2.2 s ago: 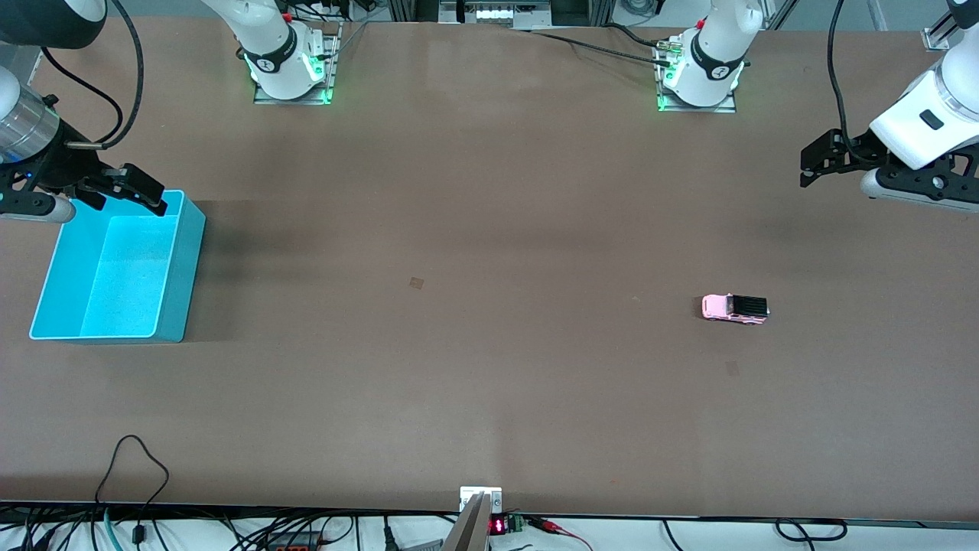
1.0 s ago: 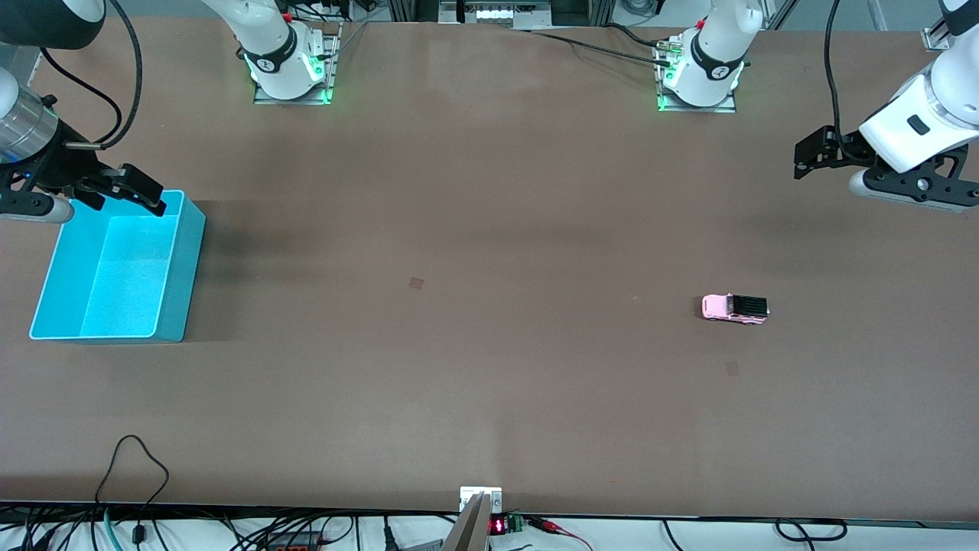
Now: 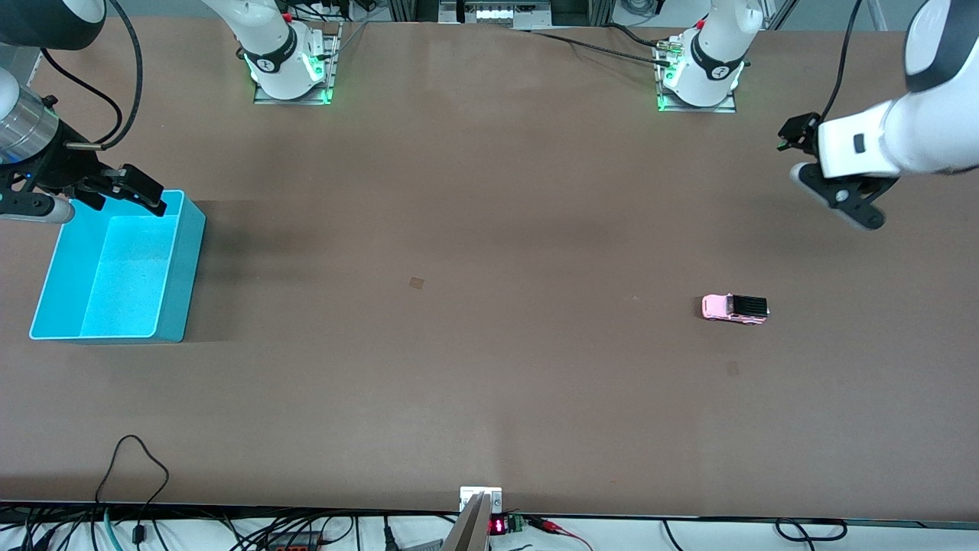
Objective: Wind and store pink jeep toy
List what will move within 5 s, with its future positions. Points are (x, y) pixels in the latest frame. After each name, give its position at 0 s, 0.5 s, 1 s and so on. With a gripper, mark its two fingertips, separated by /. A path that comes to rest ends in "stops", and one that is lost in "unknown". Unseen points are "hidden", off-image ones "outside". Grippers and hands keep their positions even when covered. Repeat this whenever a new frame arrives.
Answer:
pink toy jeep: (736, 309) (736, 309) (736, 309) (736, 309) (735, 309) (748, 308) (780, 309) (813, 311) (820, 310) (827, 309) (813, 309)
robot's left gripper: (784, 146)/(829, 178) (782, 207)/(805, 252) (765, 260)/(775, 303) (746, 283)/(750, 323) (740, 286)/(743, 322) (738, 296)/(740, 317) (751, 296)/(753, 317) (817, 300)/(820, 320) (831, 299)/(835, 320) (833, 296)/(838, 319) (827, 287)/(830, 325)

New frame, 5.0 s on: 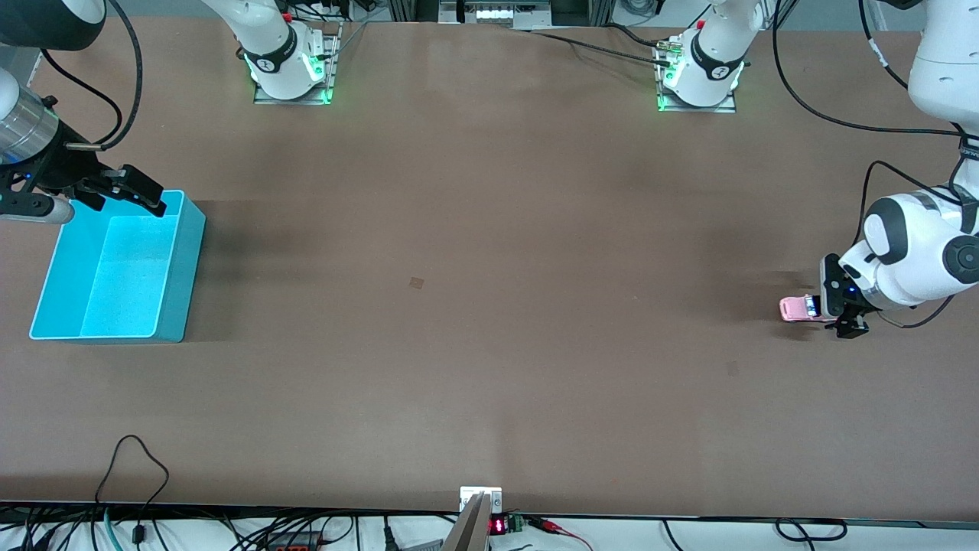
pink toy jeep: (812, 309) (771, 309) (699, 309) (615, 309) (523, 307) (439, 306) (361, 304) (312, 301) (298, 300) (291, 300) (286, 300)
robot's left gripper: (827, 287)/(830, 325) (840, 273)/(841, 316) (818, 255)/(831, 301) (777, 238)/(814, 277) (783, 234)/(841, 252) (800, 214)/(860, 214) (803, 205)/(864, 208) (802, 203)/(863, 208) stops
robot's right gripper: (104, 206)/(160, 212) (104, 206)/(160, 212) (104, 206)/(160, 212) (104, 206)/(160, 212) (104, 206)/(160, 212) (104, 206)/(160, 212) (105, 206)/(161, 211) (128, 215)/(183, 214) (197, 242)/(244, 218) (233, 294)/(258, 254) (260, 309)/(276, 271)

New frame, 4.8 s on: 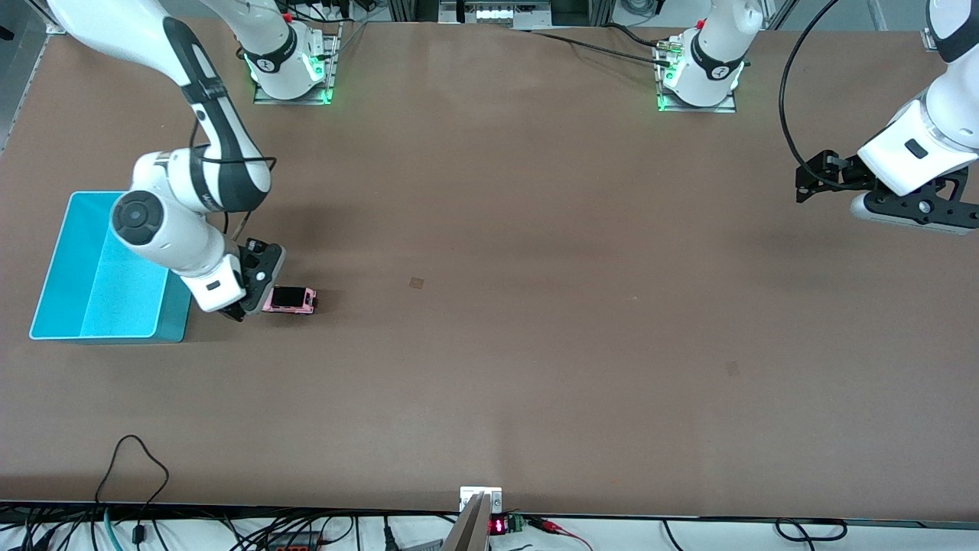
pink toy jeep: (286, 300) (286, 300) (286, 300) (285, 301) (261, 294) (232, 277) (183, 253) (137, 245) (131, 250) stops
robot's right gripper: (254, 309)/(272, 270) (264, 314)/(279, 277) (279, 317)/(292, 281) (286, 311)/(292, 291) (262, 313)/(271, 292) (216, 288)/(236, 271) (176, 258)/(201, 253) (107, 248)/(133, 249) (98, 255)/(122, 256) (119, 258)/(141, 259) (110, 259)/(147, 260)

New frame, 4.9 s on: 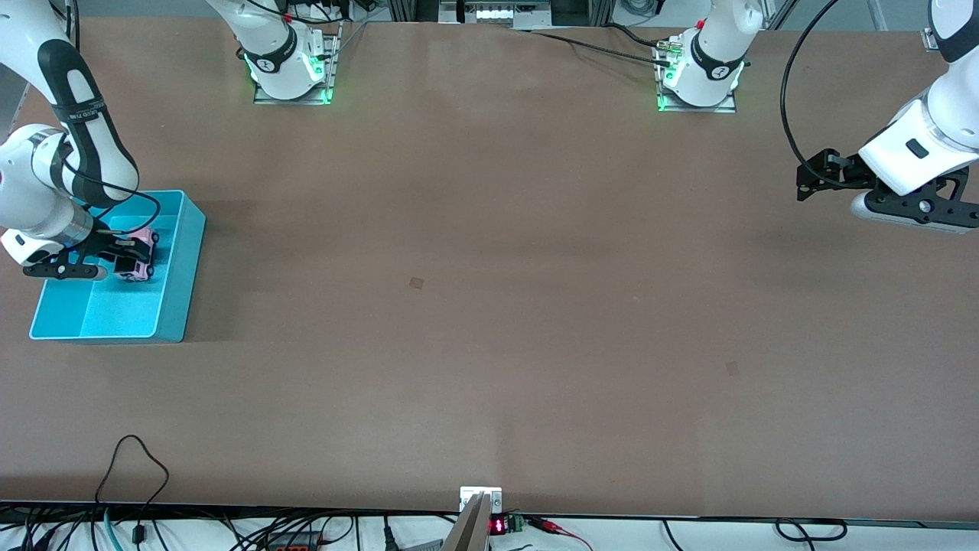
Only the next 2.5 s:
robot's right gripper: (115, 258)/(146, 259) (104, 261)/(148, 259) (84, 254)/(135, 248) (102, 229)/(155, 225) (93, 204)/(151, 201) (66, 206)/(128, 203)

